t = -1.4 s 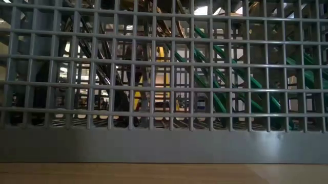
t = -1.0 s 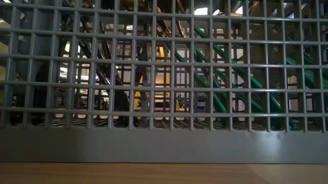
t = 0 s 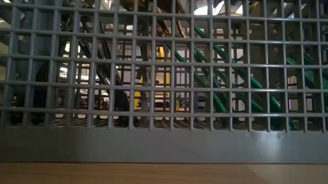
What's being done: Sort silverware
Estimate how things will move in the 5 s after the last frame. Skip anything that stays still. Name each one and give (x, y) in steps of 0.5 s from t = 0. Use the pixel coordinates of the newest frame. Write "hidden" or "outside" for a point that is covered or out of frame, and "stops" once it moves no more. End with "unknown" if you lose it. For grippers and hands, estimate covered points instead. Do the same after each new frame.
gray plastic cutlery basket: (169, 81) (169, 81) (169, 81) (170, 80) (170, 80) (173, 78) (177, 76) stops

